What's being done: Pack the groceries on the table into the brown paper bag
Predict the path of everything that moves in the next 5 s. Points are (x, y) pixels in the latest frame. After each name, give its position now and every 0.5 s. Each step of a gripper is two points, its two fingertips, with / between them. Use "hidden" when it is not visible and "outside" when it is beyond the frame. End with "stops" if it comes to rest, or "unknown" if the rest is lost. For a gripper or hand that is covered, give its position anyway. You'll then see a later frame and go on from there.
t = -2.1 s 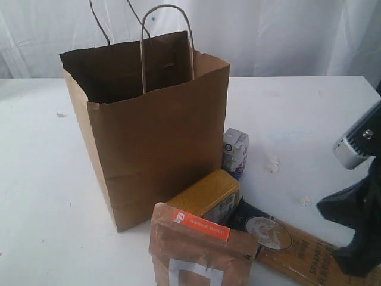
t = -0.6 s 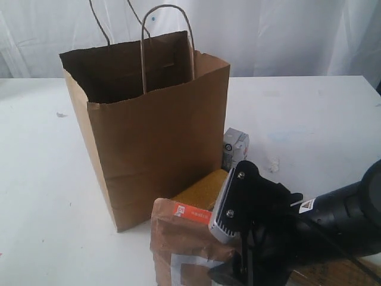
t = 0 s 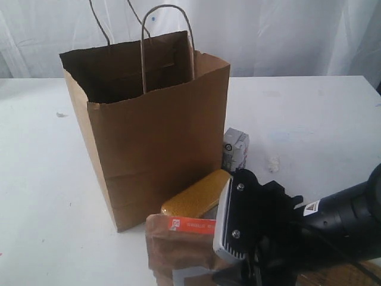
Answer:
brown pouch with orange label: (199, 265) (208, 216) hidden hidden (160, 23) (158, 32) (155, 41) (173, 65) (194, 76) stops
robot's right gripper: (216, 281)/(222, 247) (221, 244)/(233, 207) outside outside (154, 12)/outside outside (145, 5)/outside (143, 11)/outside (142, 11)/outside outside outside

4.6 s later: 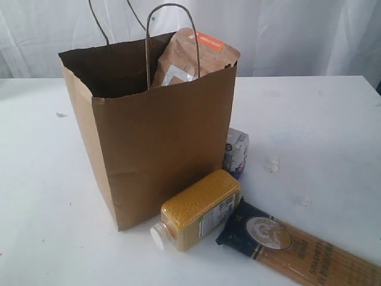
small white lump: (305, 201) (305, 201) (305, 201) (305, 201) (305, 201) (294, 186) (265, 150) (236, 114) (218, 92) hidden hidden
robot's right gripper: outside (369, 31)/(369, 31) outside (329, 168)/(329, 168) (293, 178)/(314, 172) (290, 194)/(310, 188) (298, 202)/(307, 200) (264, 131)/(271, 131) (182, 41)/(190, 42) outside/(212, 0) (188, 25)/(207, 28)

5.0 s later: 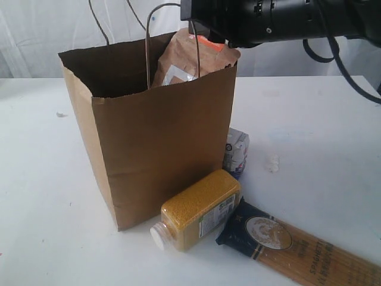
small white lump: (274, 160) (274, 160) (274, 160) (274, 160) (274, 160) hidden (283, 83) (234, 15) (215, 8) (205, 9) (196, 29)
robot's right gripper: (188, 25)/(207, 28) (254, 4)/(256, 4) (298, 143)/(300, 142) (272, 148)/(289, 144) (267, 155)/(284, 153) (271, 156)/(275, 156) (281, 31)/(284, 31) outside (216, 1)/(218, 3) outside (197, 25)/(199, 27)

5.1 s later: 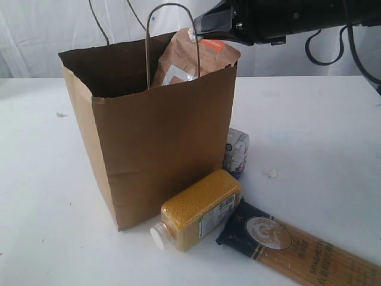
small white lump: (272, 174) (272, 174) (272, 174) (272, 174) (272, 174) hidden hidden (262, 206) (286, 7) hidden (190, 25)
robot's right gripper: (195, 27)/(197, 28) (193, 42)/(203, 44) (305, 56)/(305, 56) (286, 149)/(301, 145) (269, 165)/(285, 161) (268, 174)/(281, 171) (271, 160)/(278, 159) (262, 205)/(268, 203) outside (205, 0)/(209, 3) (187, 22)/(200, 29)

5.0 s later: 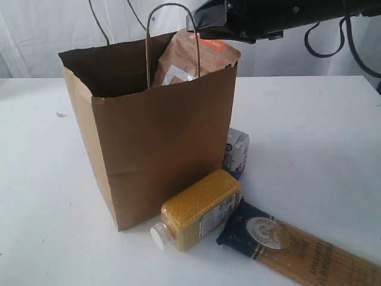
bottle of yellow grain: (198, 210) (198, 210) (198, 210) (192, 213) (182, 218) stops
robot's right gripper: (187, 22)/(200, 29) (260, 2)/(261, 2) (276, 154)/(276, 154) (221, 179)/(221, 179) (239, 180)/(239, 180) (228, 197)/(240, 190) (219, 205)/(232, 194) (223, 202)/(223, 202) (222, 183)/(222, 183) (220, 198)/(232, 187) (216, 199)/(229, 190)

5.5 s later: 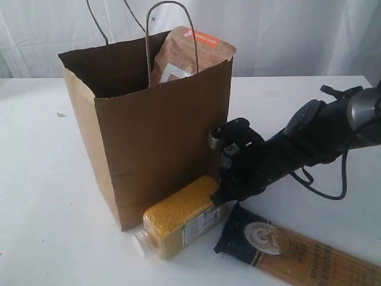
robot's right gripper: (218, 195)/(223, 192) (261, 264)/(265, 261) (194, 46)/(199, 47) (121, 42)/(128, 41) (86, 66)/(91, 63) (106, 66)/(109, 63) (102, 74)/(118, 59) (102, 22)/(125, 8) outside outside (361, 186)/(372, 183)

